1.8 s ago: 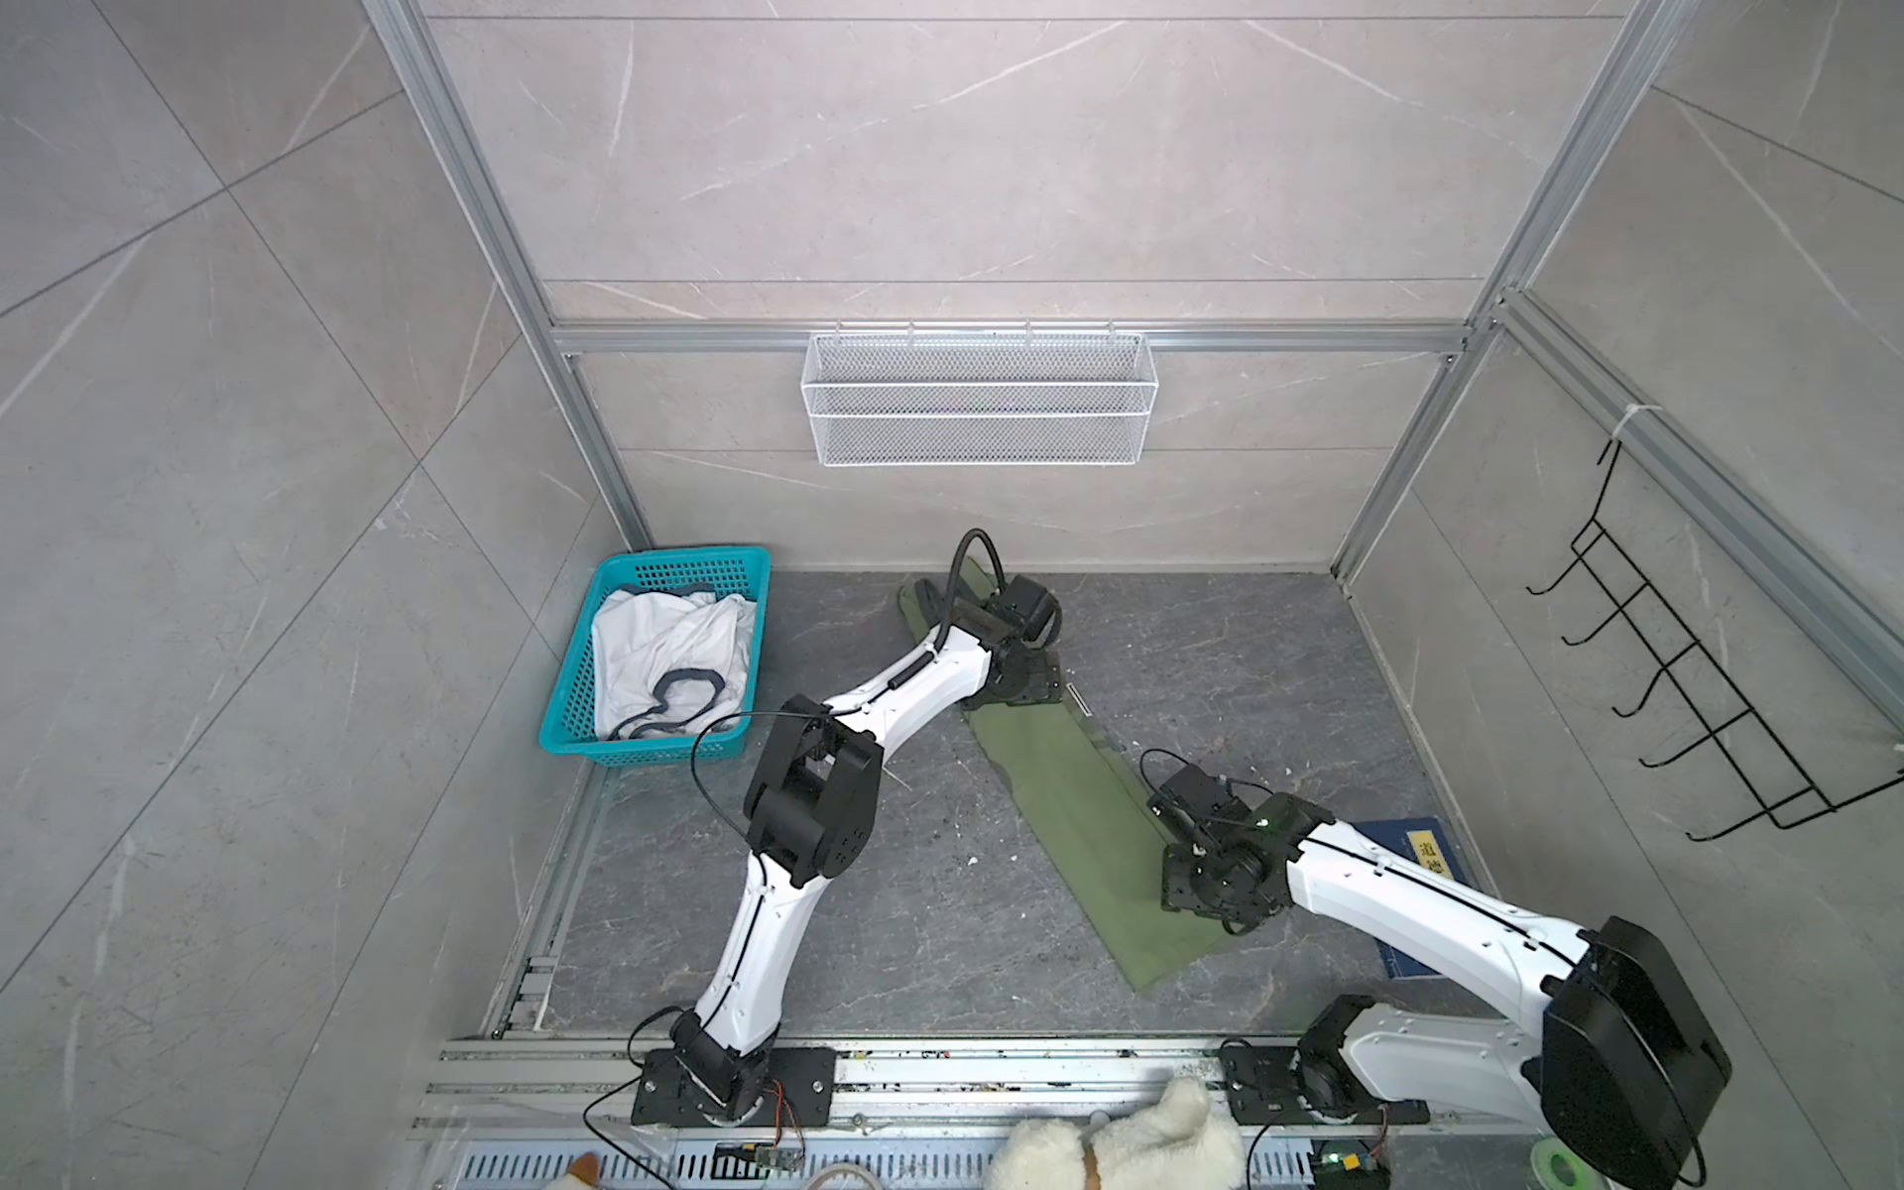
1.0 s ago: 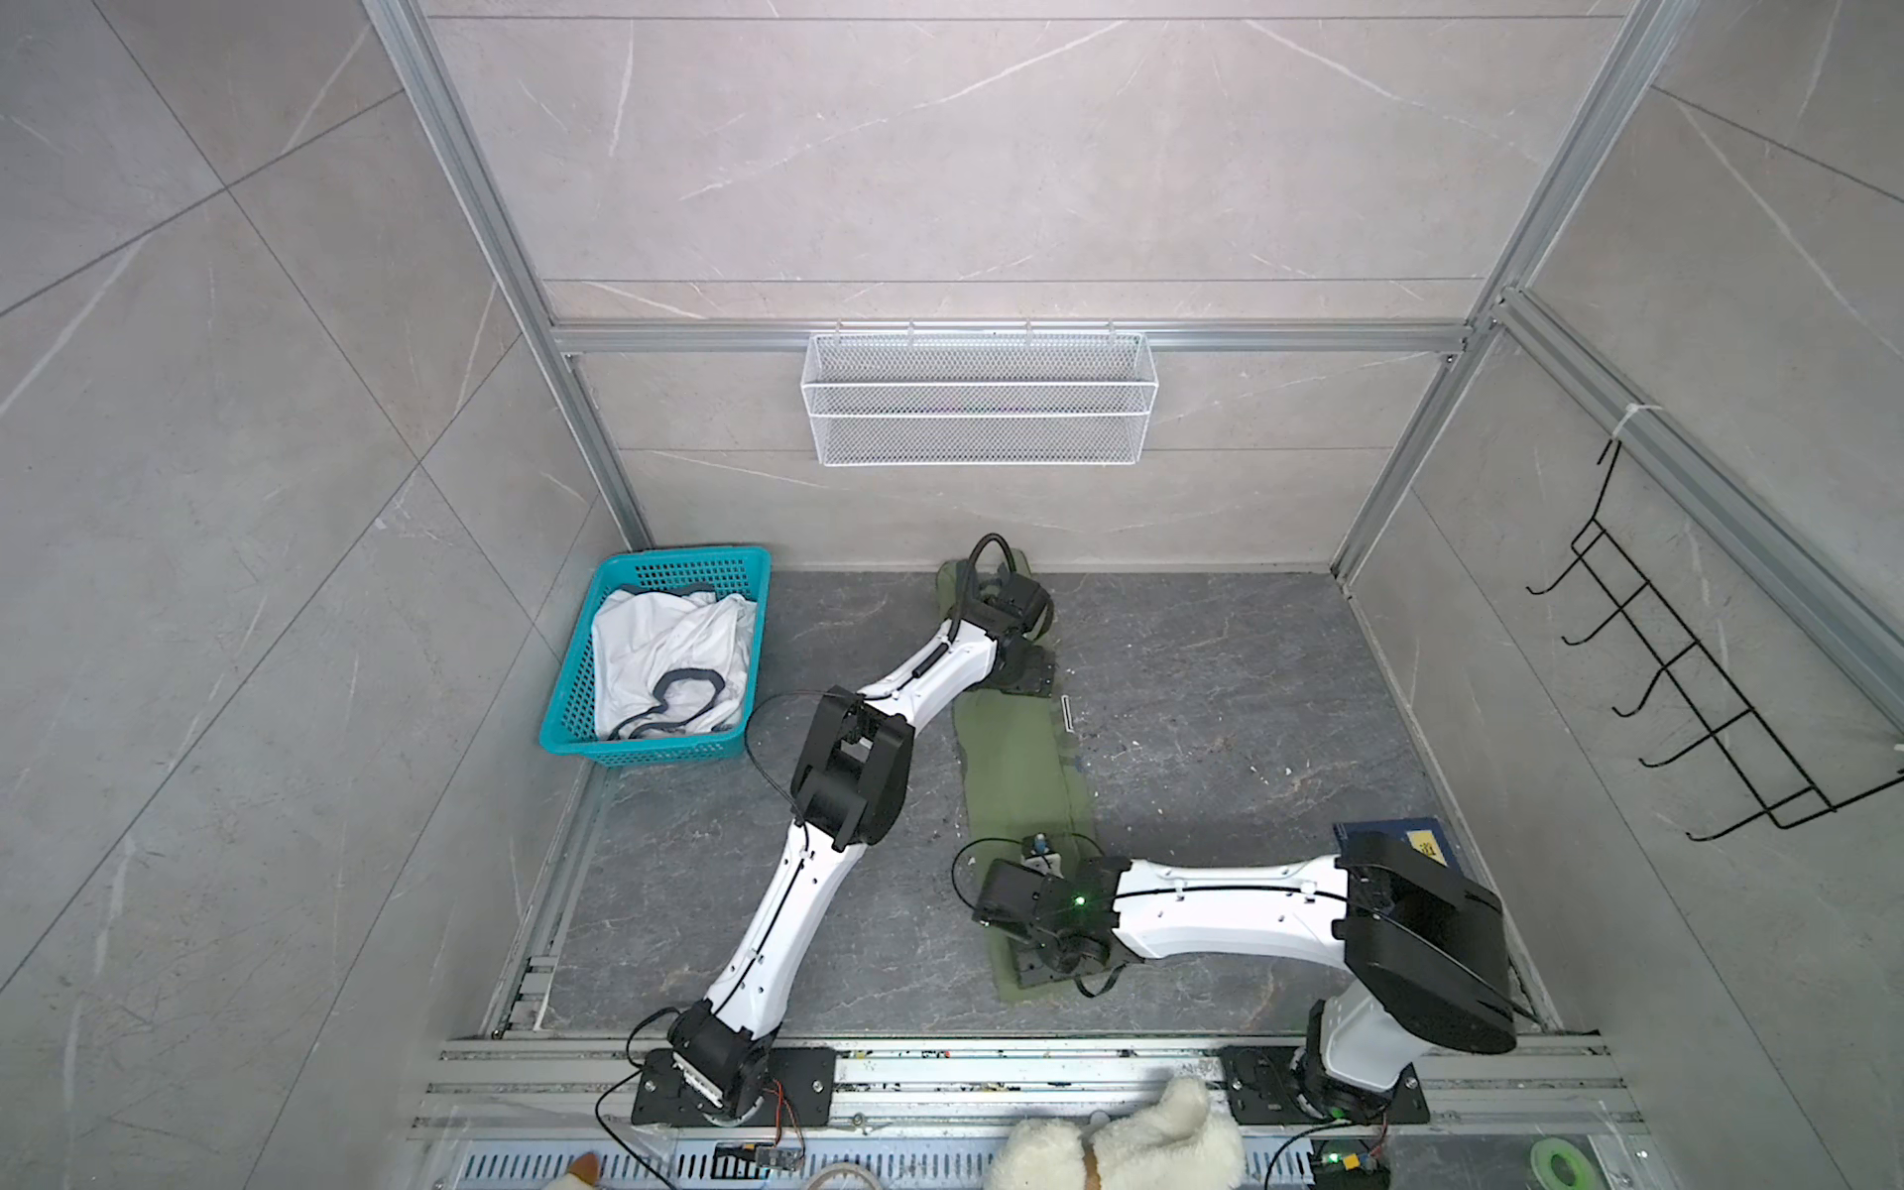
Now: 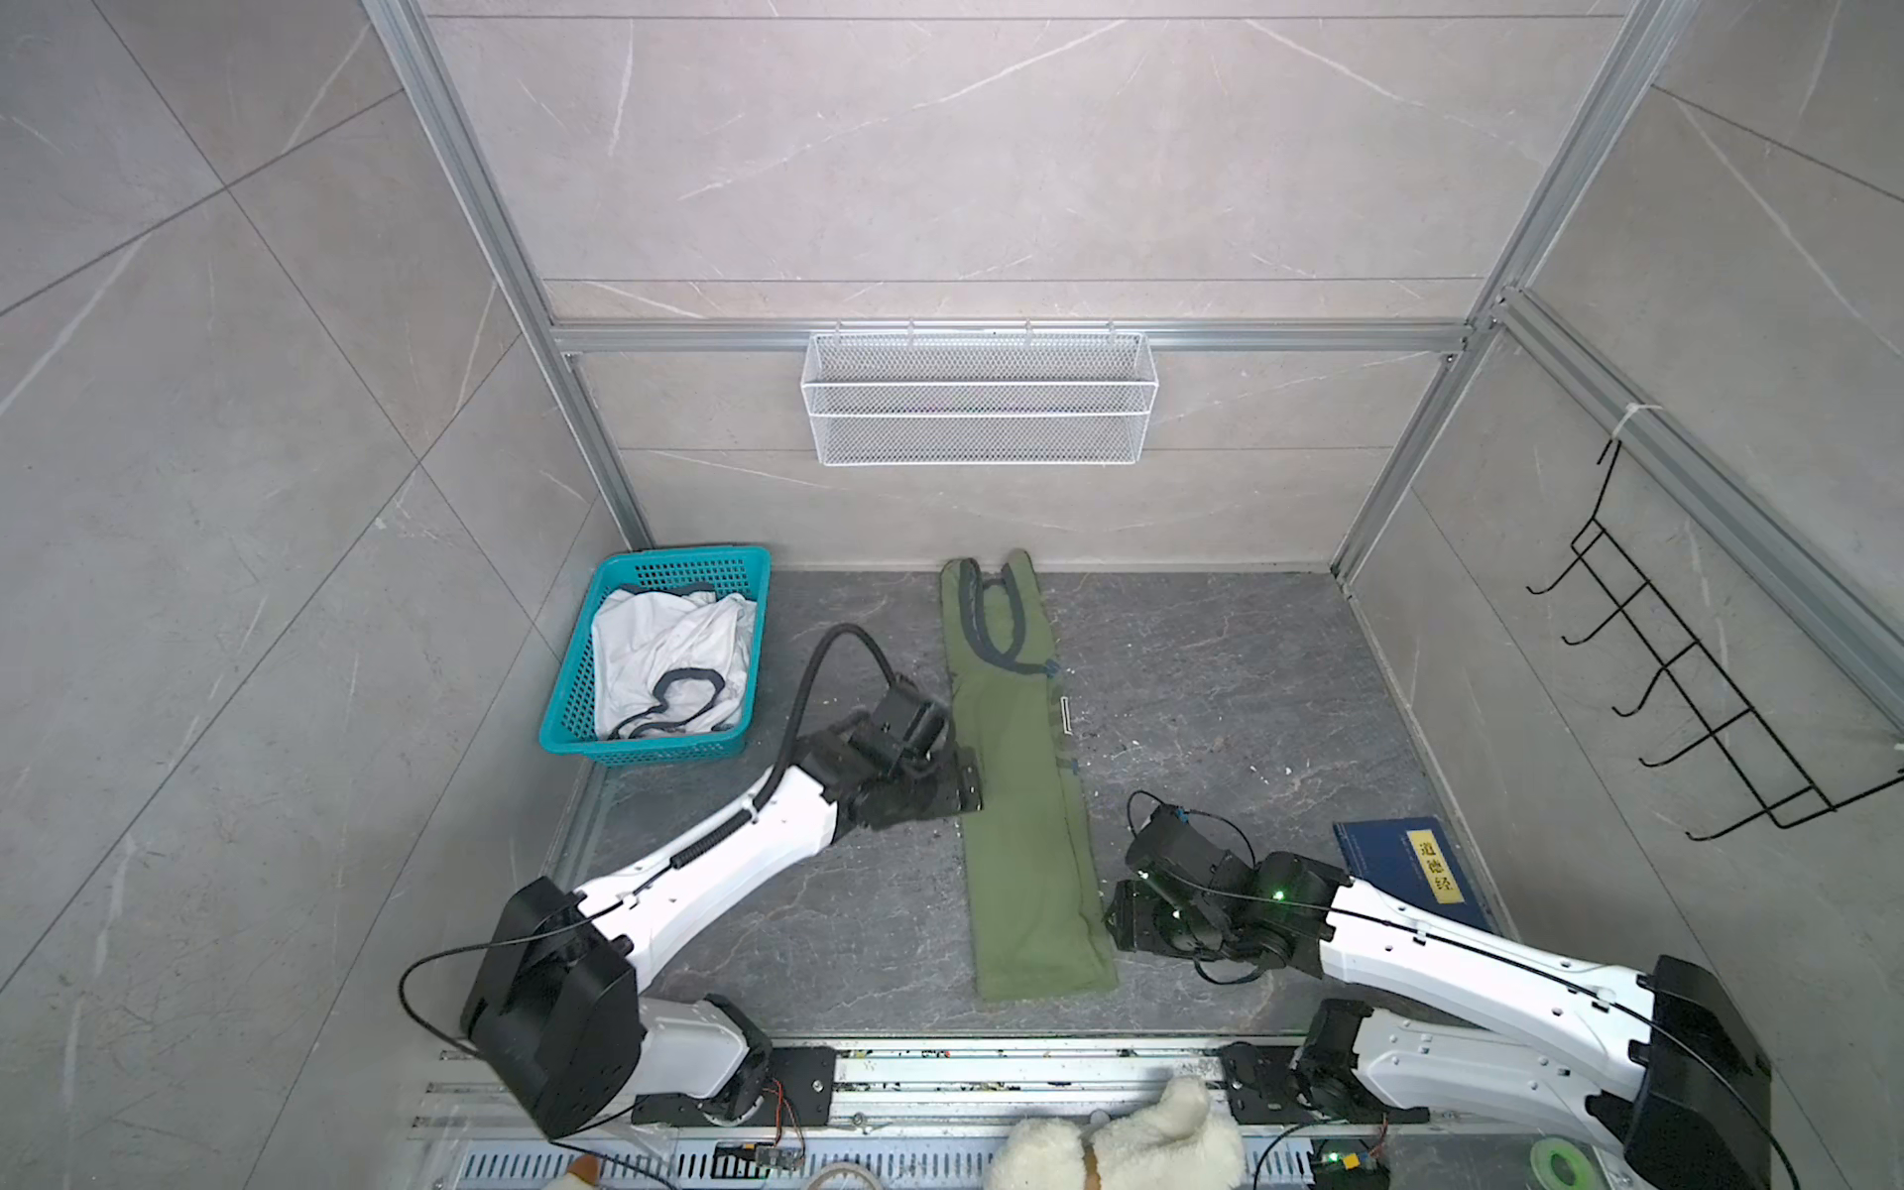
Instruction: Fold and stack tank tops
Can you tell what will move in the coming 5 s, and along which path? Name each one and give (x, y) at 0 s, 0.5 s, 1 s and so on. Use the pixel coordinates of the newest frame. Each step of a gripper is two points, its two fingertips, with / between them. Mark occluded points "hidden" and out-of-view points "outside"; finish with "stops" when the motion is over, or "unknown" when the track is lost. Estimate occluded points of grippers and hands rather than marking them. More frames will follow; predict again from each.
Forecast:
green tank top: (1020, 791) (1020, 791) (1020, 791) (1018, 767) (1016, 742) (1014, 717) (1014, 707) stops
left gripper: (973, 753)/(979, 803) (991, 931)/(988, 964) (1014, 967)/(1006, 979) (1008, 913)/(999, 926) (1002, 859)/(993, 873) (994, 788)/(985, 803) (989, 744)/(980, 757) (985, 699)/(976, 711) (991, 689)/(982, 702) stops
right gripper: (1116, 898)/(1119, 943) (1086, 937)/(1089, 961) (1077, 949)/(1083, 961) (1080, 907)/(1086, 918) (1083, 864)/(1089, 876) (1083, 800)/(1089, 812) (1068, 748)/(1074, 760) (1053, 696)/(1059, 708) (1048, 683)/(1054, 696) stops

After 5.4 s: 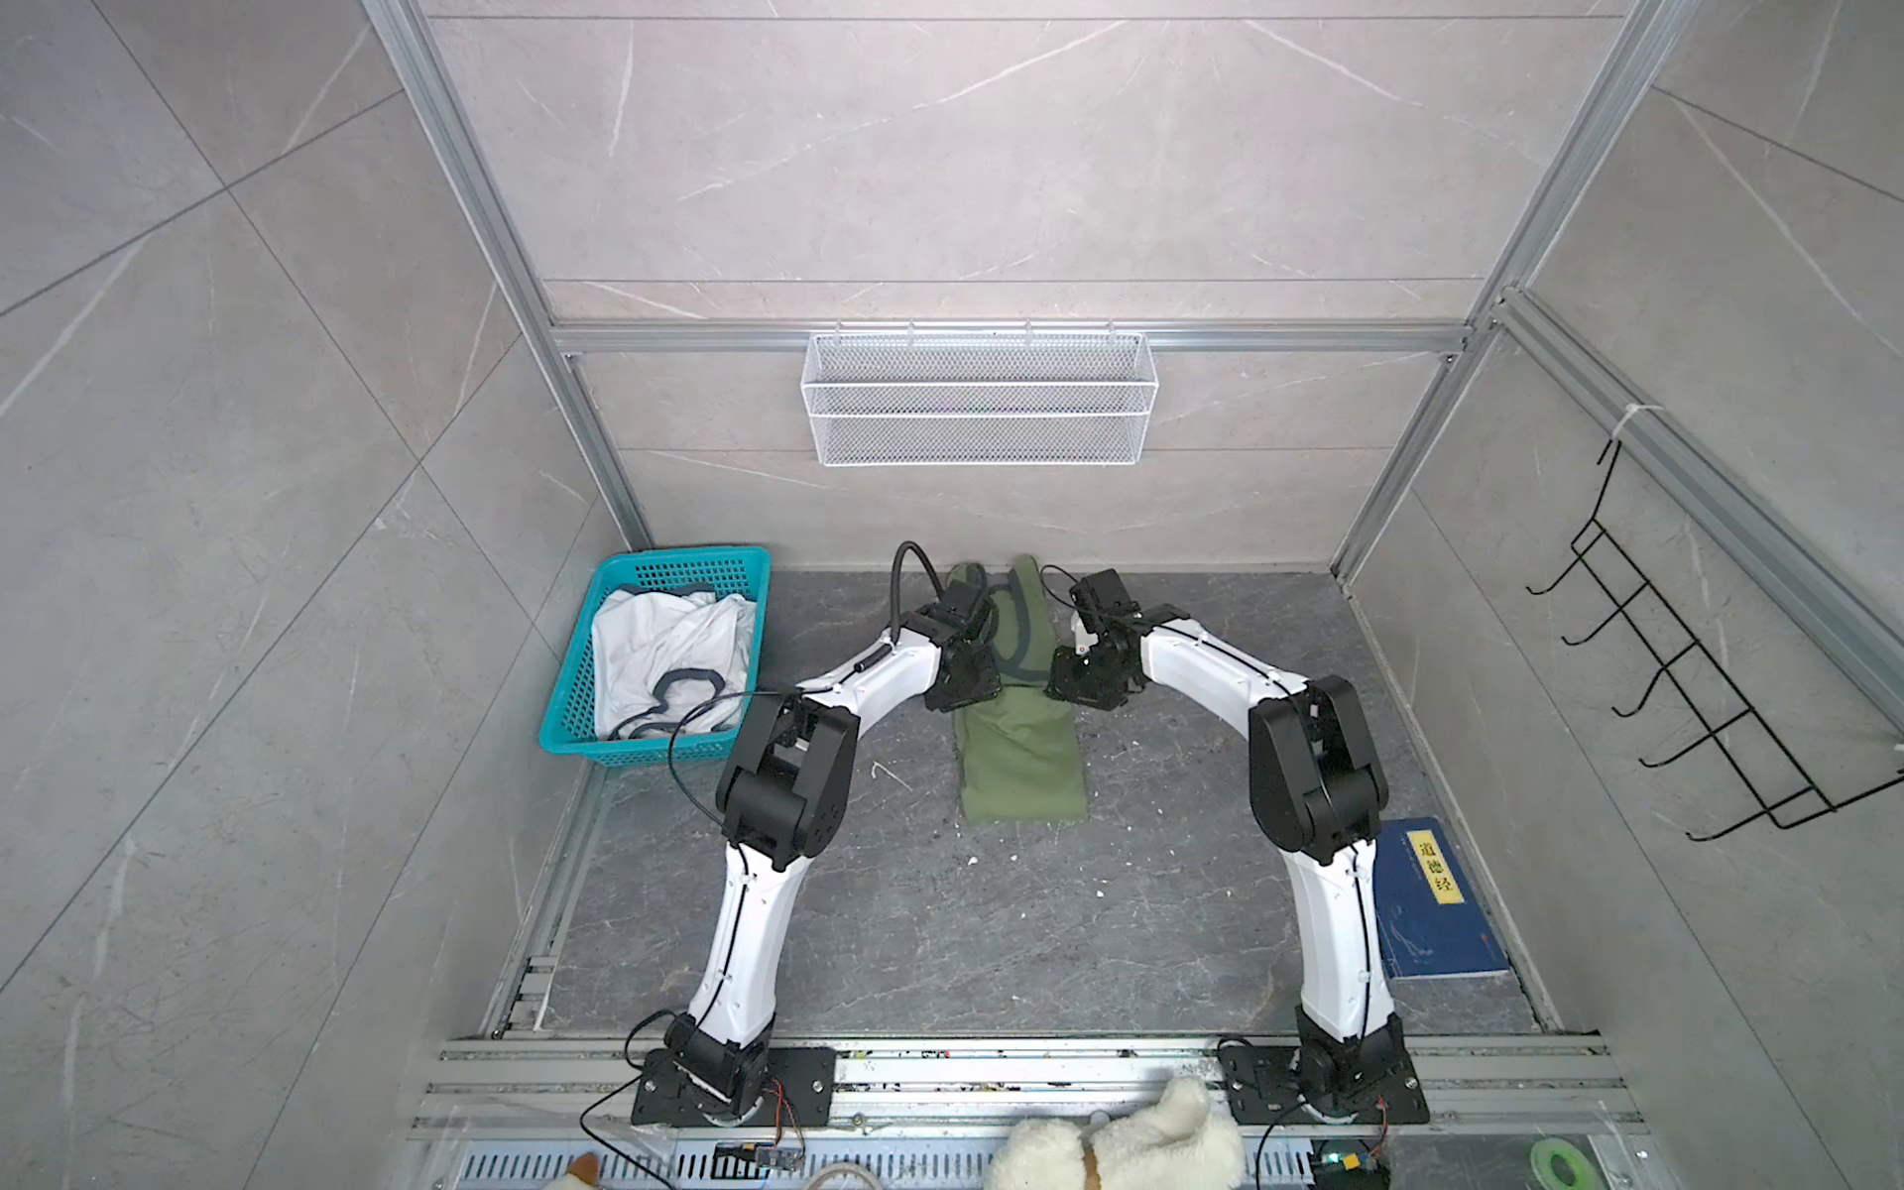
left gripper: (1000, 684)/(988, 699) (997, 681)/(985, 696) (989, 676)/(977, 691) (981, 671)/(969, 686) (973, 666)/(961, 681) (970, 657)/(958, 670) (961, 648)/(948, 662) (951, 663)/(934, 686) (956, 745)/(953, 771) (970, 765)/(965, 782) (971, 767)/(965, 779)
right gripper: (1047, 681)/(1053, 696) (1053, 684)/(1059, 699) (1050, 673)/(1056, 688) (1047, 662)/(1053, 677) (1044, 652)/(1050, 666) (1038, 632)/(1044, 647) (1037, 642)/(1042, 659) (1050, 647)/(1054, 673) (1067, 720)/(1070, 740) (1059, 743)/(1064, 756) (1054, 750)/(1060, 762)

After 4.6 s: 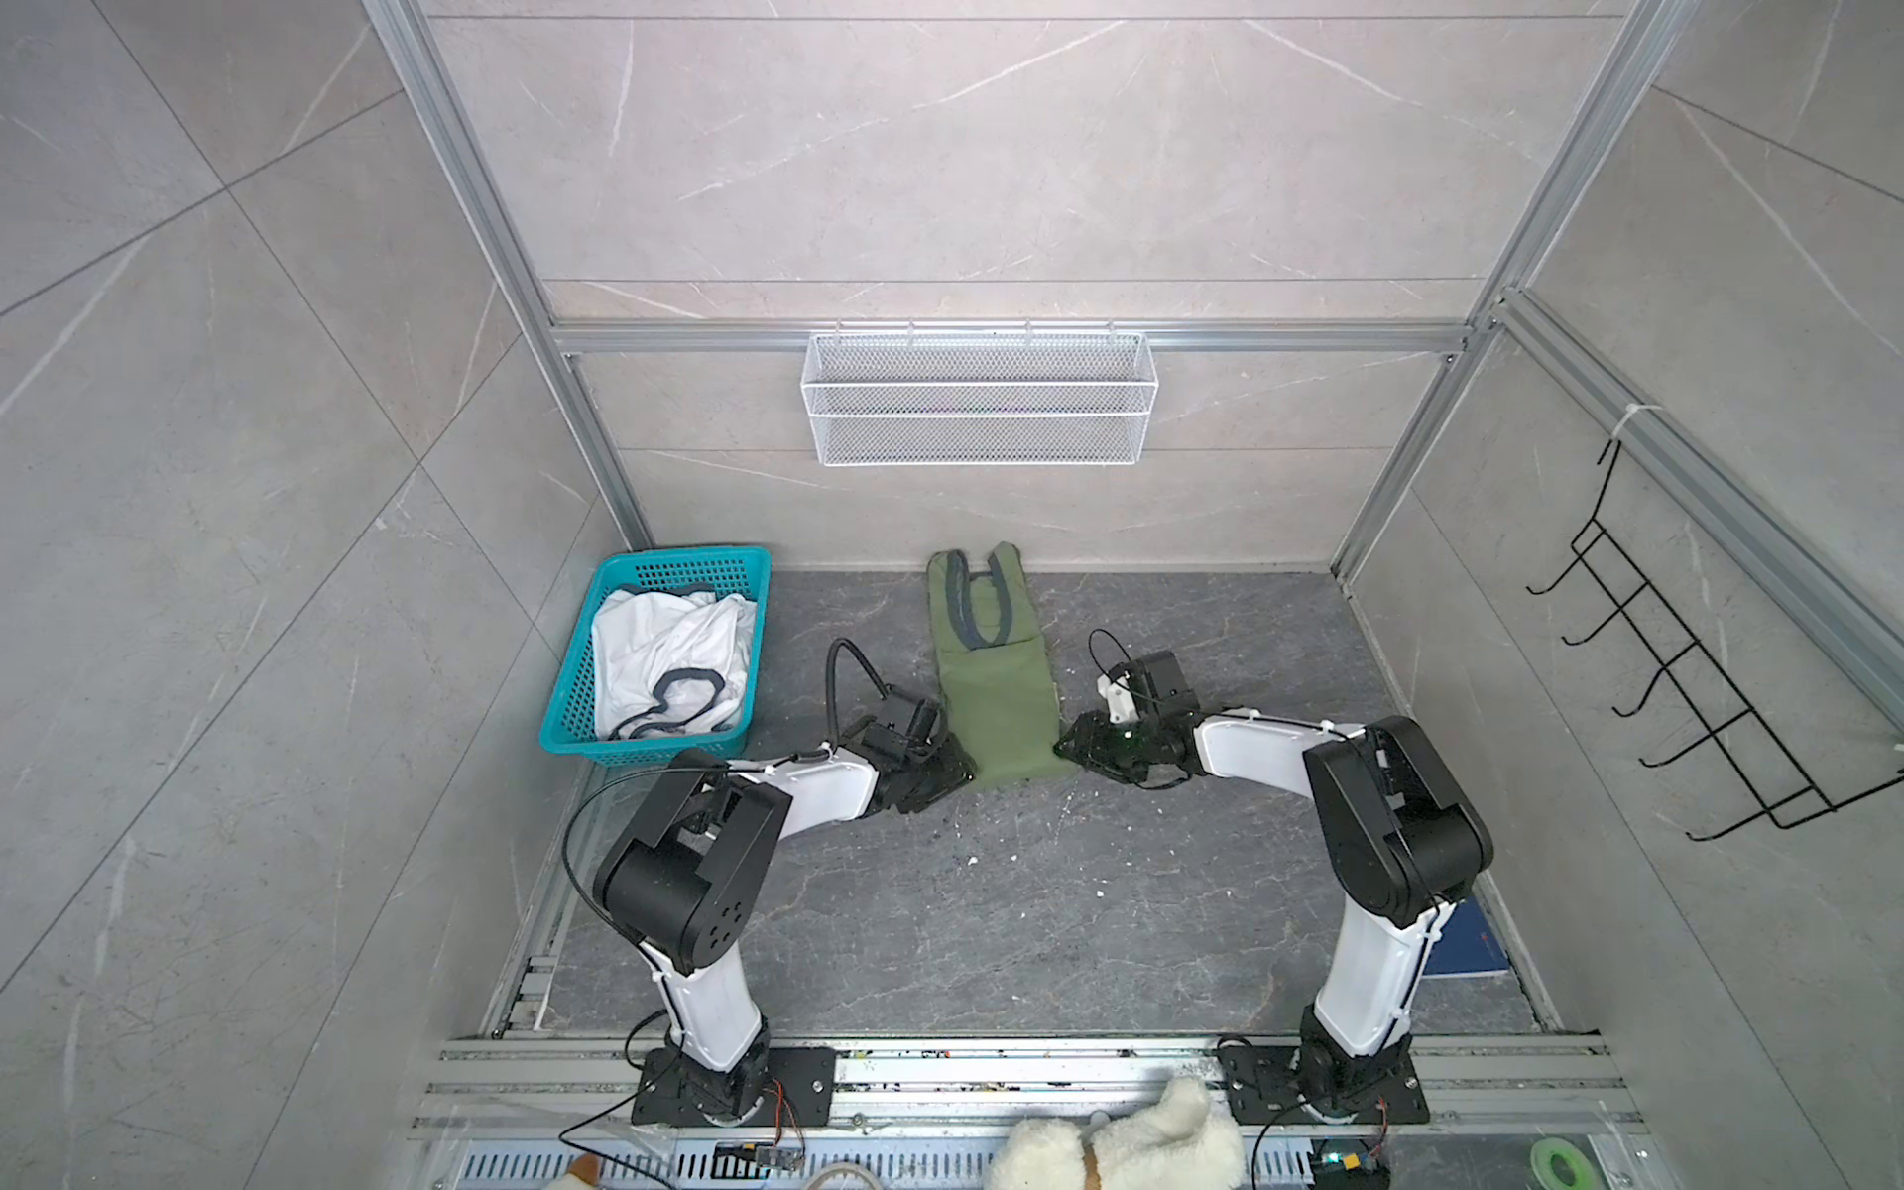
green tank top: (997, 672) (997, 672) (1012, 708) (1021, 725) (1022, 722) (1023, 720) (1023, 715) (1023, 707) (1023, 701) stops
left gripper: (973, 765)/(967, 779) (970, 767)/(964, 779) (978, 807)/(970, 821) (980, 793)/(971, 808) (978, 737)/(969, 750) (976, 681)/(967, 693) (973, 652)/(964, 664) (970, 634)/(961, 646) (973, 628)/(965, 643) (980, 638)/(977, 657) (986, 628)/(983, 649)
right gripper: (1056, 744)/(1062, 756) (1054, 751)/(1060, 763) (1081, 794)/(1087, 806) (1091, 786)/(1098, 798) (1086, 736)/(1093, 748) (1080, 687)/(1089, 699) (1073, 658)/(1082, 670) (1069, 638)/(1078, 650) (1064, 632)/(1073, 644) (1060, 643)/(1069, 655) (1055, 628)/(1065, 641)

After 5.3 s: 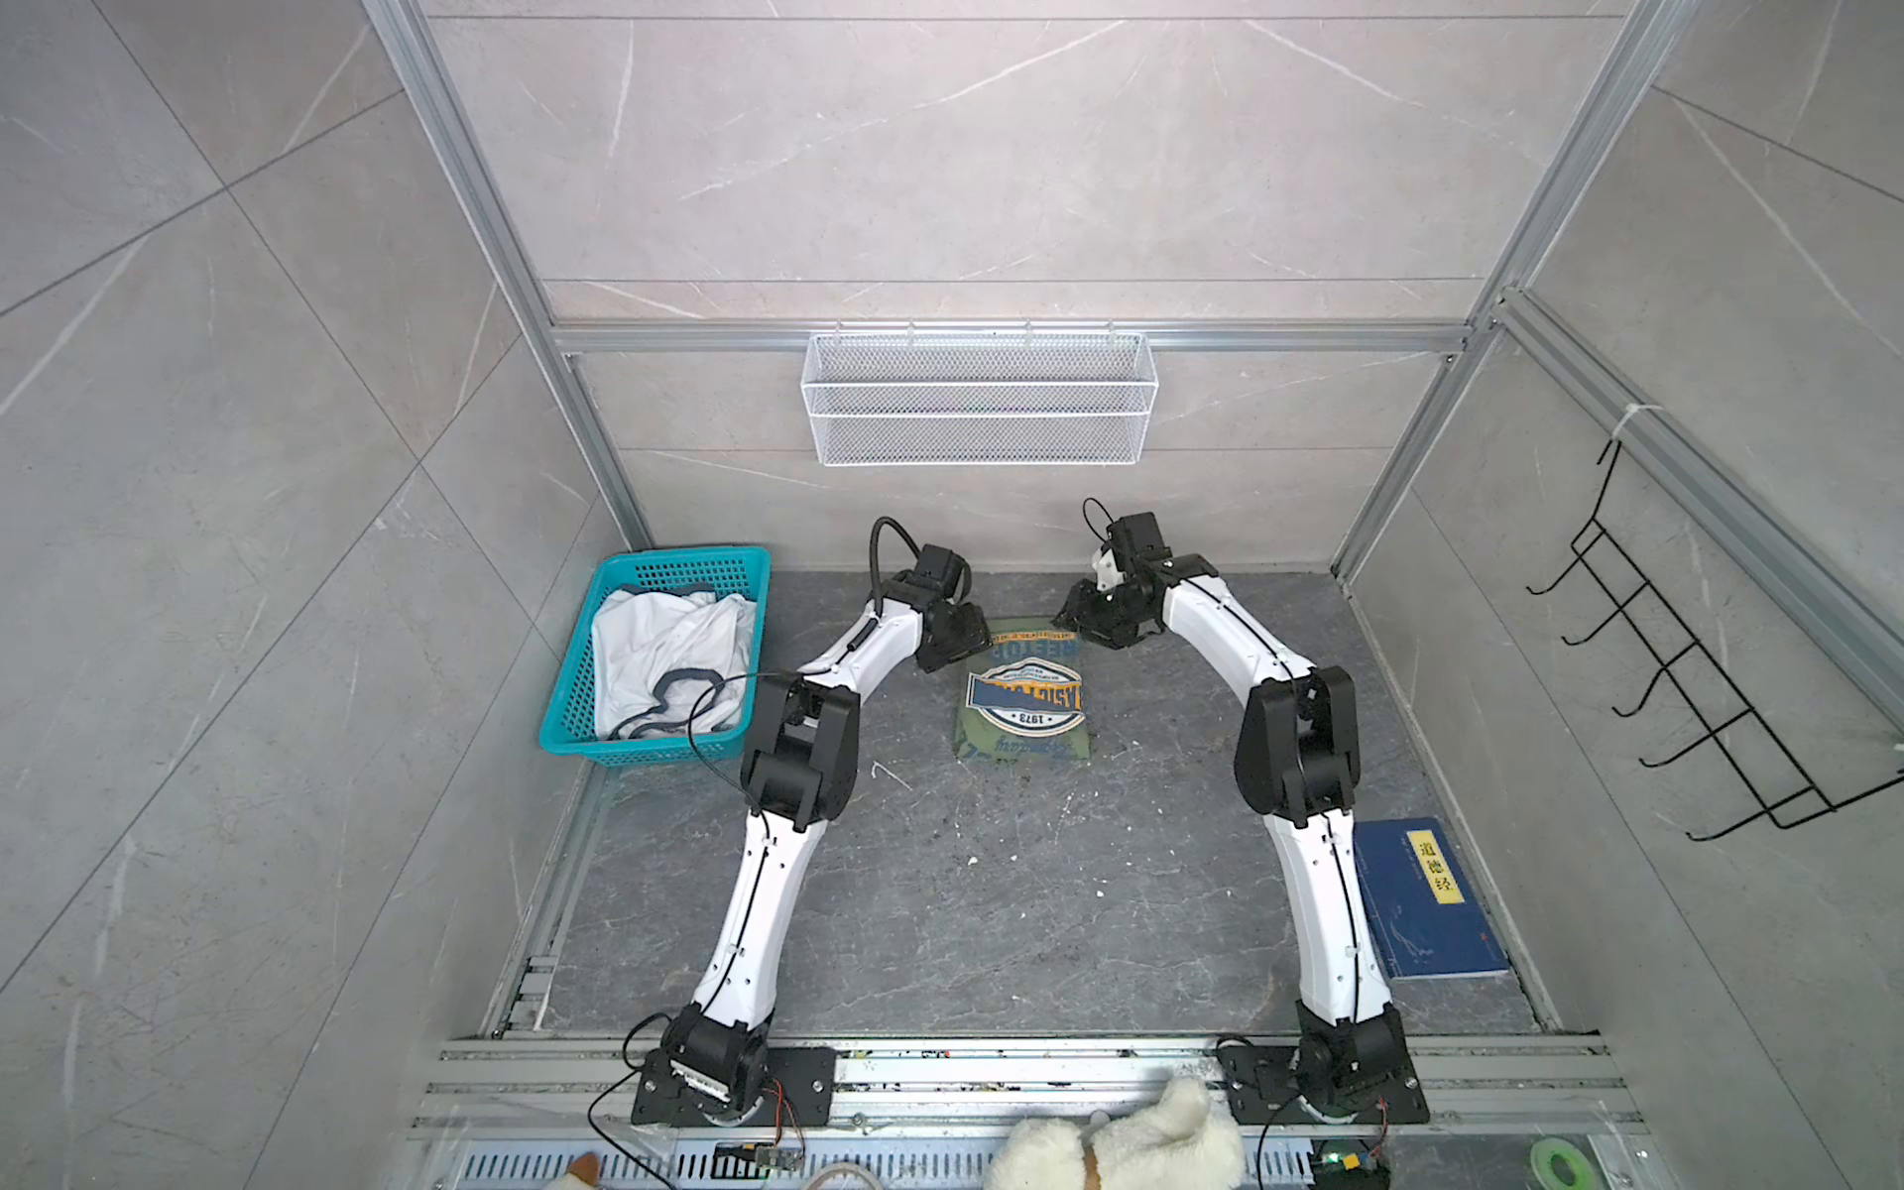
green tank top: (1023, 690) (1023, 690) (1023, 690) (1076, 682) (1130, 677) (1137, 676) (1154, 663) (1171, 650) (1183, 643) stops
left gripper: (988, 625)/(985, 649) (970, 613)/(976, 643) (983, 660)/(981, 687) (1048, 660)/(1044, 687) (1107, 658)/(1101, 685) (1014, 644)/(1023, 677) (983, 664)/(994, 700) (953, 684)/(964, 724) (894, 682)/(906, 722) (791, 635)/(777, 662) (759, 622)/(733, 649)
right gripper: (1053, 616)/(1065, 631) (1074, 643)/(1077, 669) (1058, 687)/(1061, 714) (1104, 679)/(1107, 704) (1155, 657)/(1158, 683) (1111, 656)/(1111, 692) (1116, 649)/(1119, 684) (1121, 641)/(1126, 677) (1129, 643)/(1135, 678) (1138, 655)/(1141, 696) (1125, 722)/(1135, 754)

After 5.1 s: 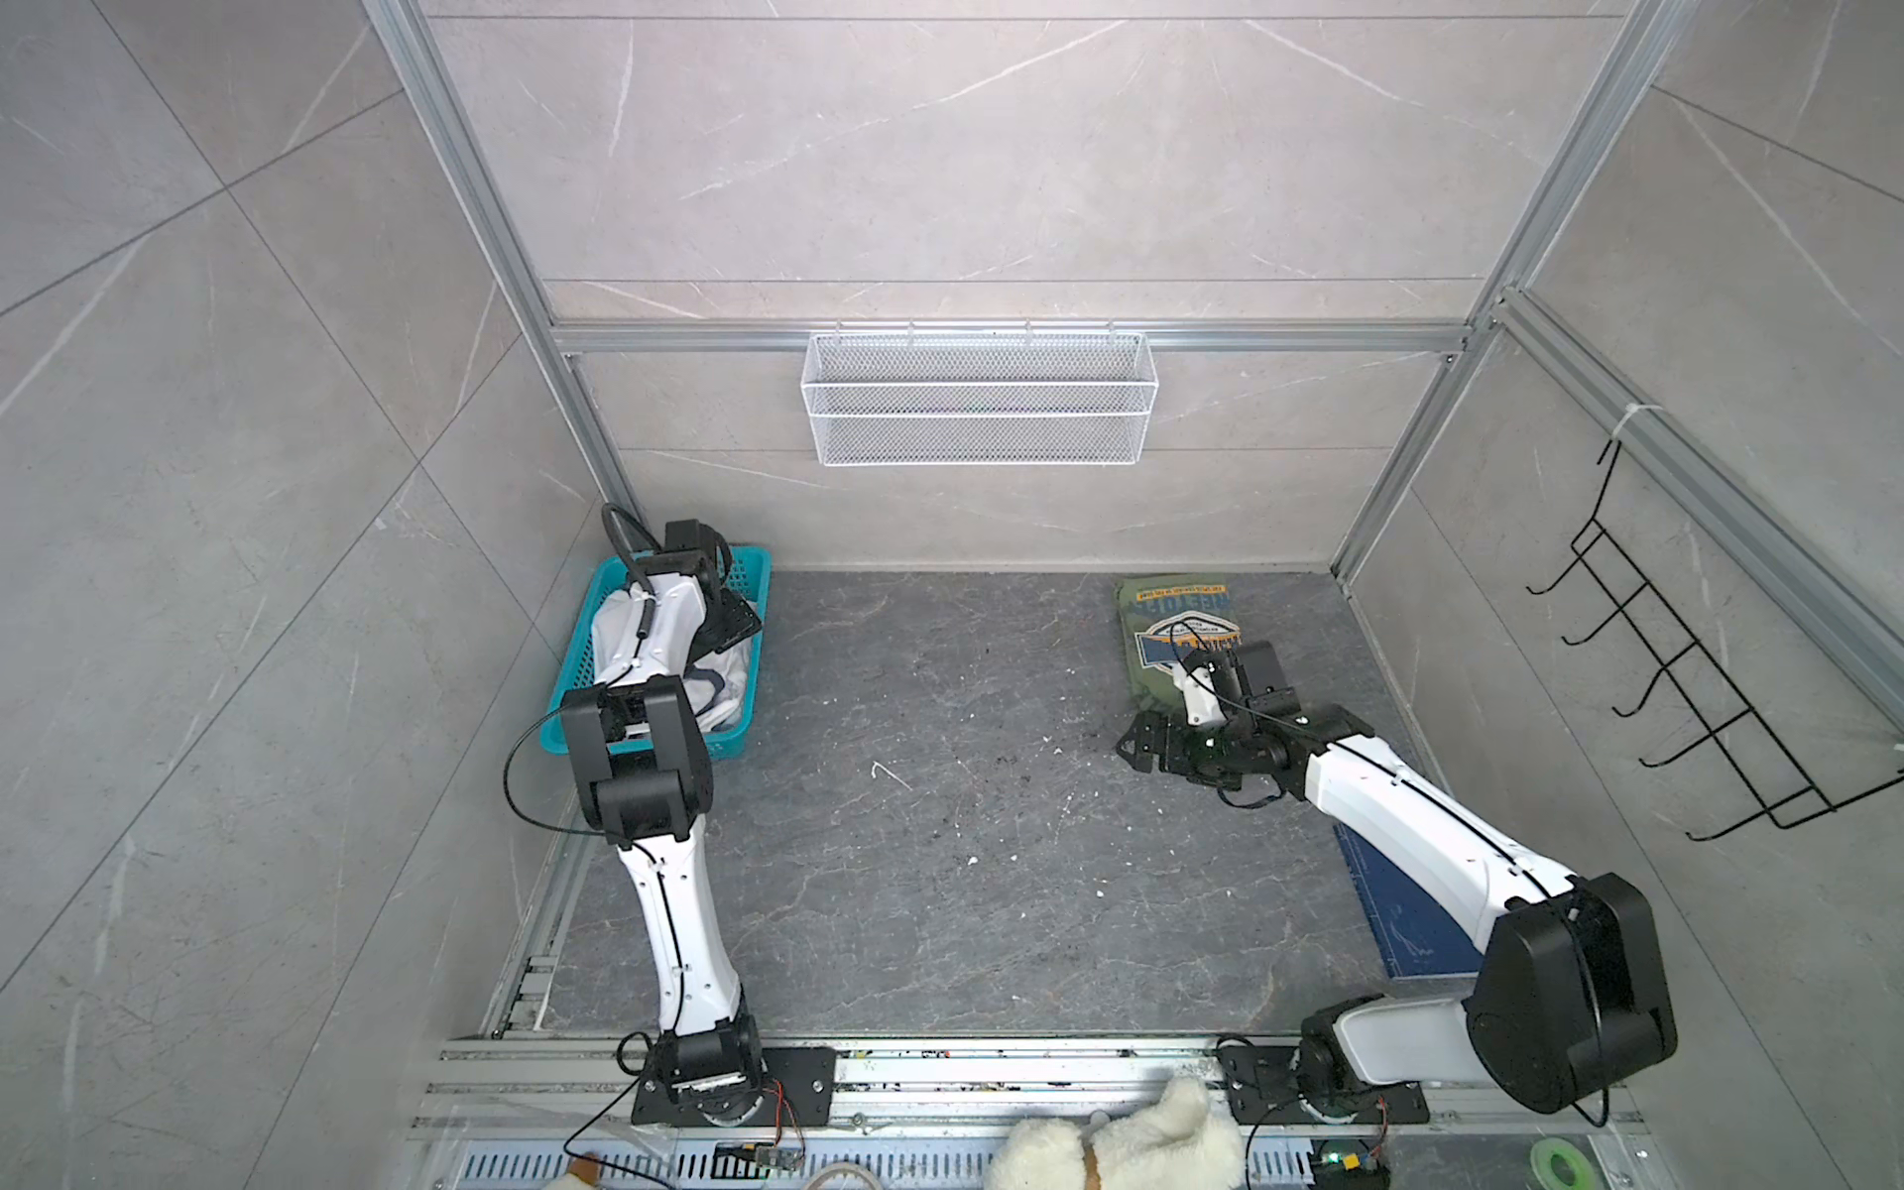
white tank top: (669, 660) (672, 660) (690, 613) (754, 593) (953, 733) (1036, 788) (1038, 788) (1041, 793) (1047, 803) stops
left gripper: (756, 622)/(729, 649) (744, 628)/(729, 646) (711, 543)/(700, 560) (752, 505)/(746, 534) (959, 648)/(953, 688) (1013, 723)/(1007, 778) (995, 763)/(988, 808) (974, 785)/(965, 810) (916, 771)/(907, 788) (951, 784)/(942, 815) (979, 798)/(968, 837)
right gripper: (1122, 738)/(1133, 768) (1119, 744)/(1133, 773) (1131, 740)/(1146, 771) (1136, 741)/(1151, 773) (1149, 756)/(1164, 788) (1135, 772)/(1150, 803) (1096, 802)/(1105, 832) (1091, 822)/(1095, 849) (1142, 815)/(1148, 836) (1169, 790)/(1173, 813) (1193, 771)/(1196, 796)

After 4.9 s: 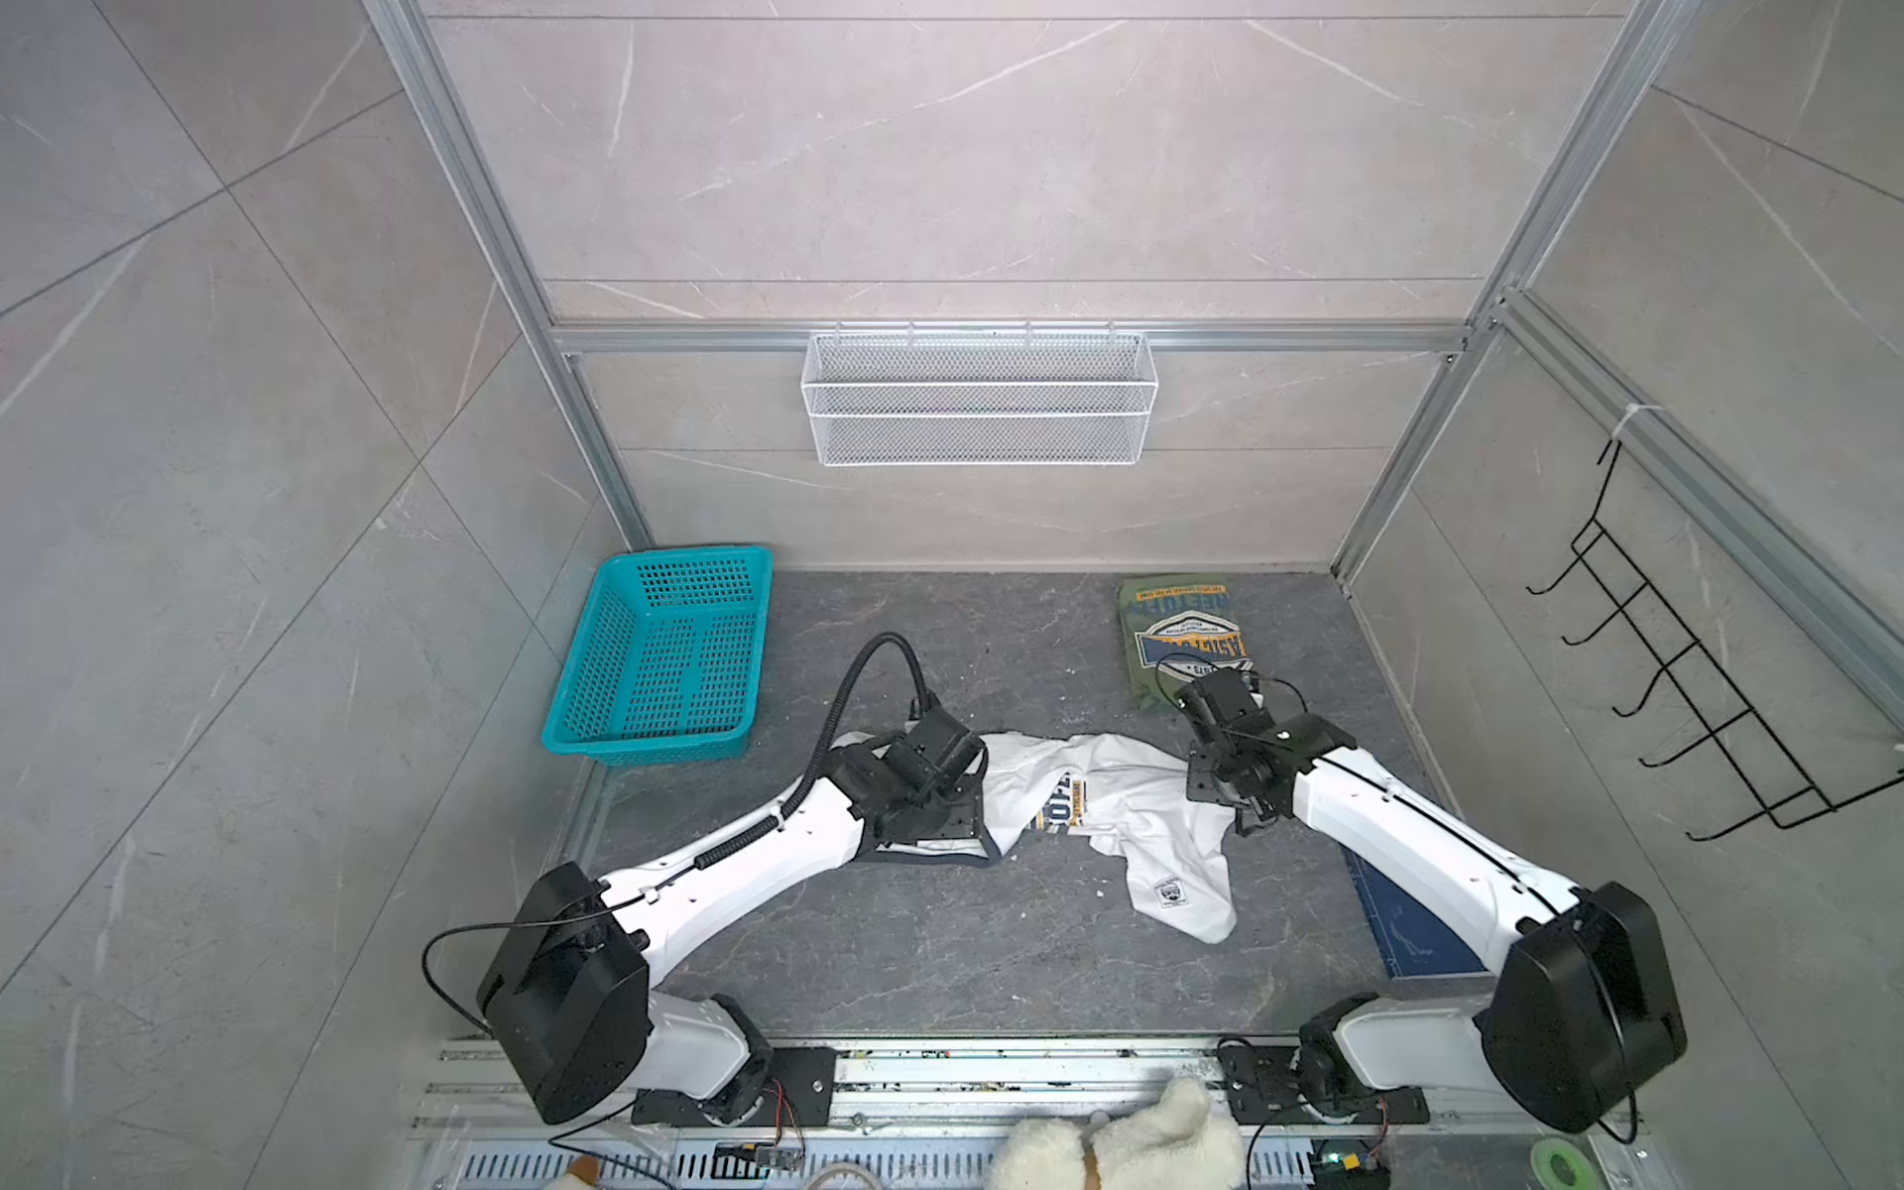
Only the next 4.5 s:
white tank top: (1059, 812) (1059, 812) (1057, 812) (1055, 812) (1053, 812) (1053, 812) (1051, 812) (1041, 816) (1017, 827) (1017, 827)
left gripper: (979, 794)/(970, 836) (980, 809)/(965, 838) (989, 809)/(977, 833) (994, 807)/(985, 827) (994, 800)/(985, 821) (992, 794)/(983, 813) (987, 790)/(978, 806) (945, 821)/(937, 835) (901, 866)/(893, 881) (901, 864)/(893, 878)

